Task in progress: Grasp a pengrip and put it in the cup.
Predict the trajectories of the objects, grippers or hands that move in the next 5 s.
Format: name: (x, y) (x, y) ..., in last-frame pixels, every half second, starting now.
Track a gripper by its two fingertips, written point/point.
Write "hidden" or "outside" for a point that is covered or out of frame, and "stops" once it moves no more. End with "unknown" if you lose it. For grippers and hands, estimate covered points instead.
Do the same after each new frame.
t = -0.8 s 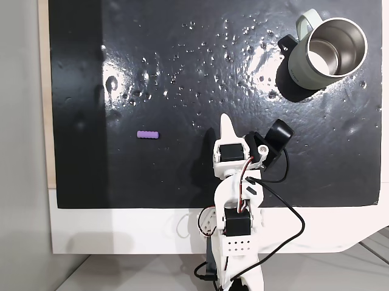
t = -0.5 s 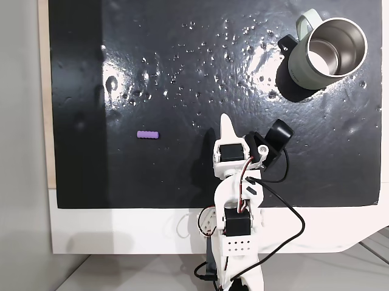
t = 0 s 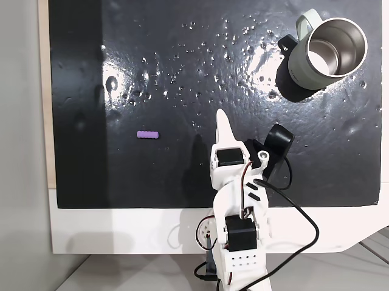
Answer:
gripper: (225, 123)/(225, 136) (208, 117)/(205, 138) (164, 117)/(164, 140) (142, 126)/(143, 155) (140, 134)/(140, 162) (149, 135)/(147, 160) (152, 135)/(150, 159) (156, 137)/(154, 150) (152, 133)/(152, 134) (126, 126)/(126, 127) (201, 99)/(201, 99)

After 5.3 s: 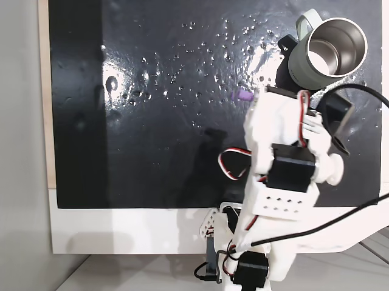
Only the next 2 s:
purple pen grip: (250, 96) (318, 72) (351, 46) (338, 57) (325, 68)
gripper: (261, 94)/(261, 95) (331, 67)/(330, 68) (365, 41)/(364, 42) (375, 33)/(374, 34) (371, 38)/(331, 81)

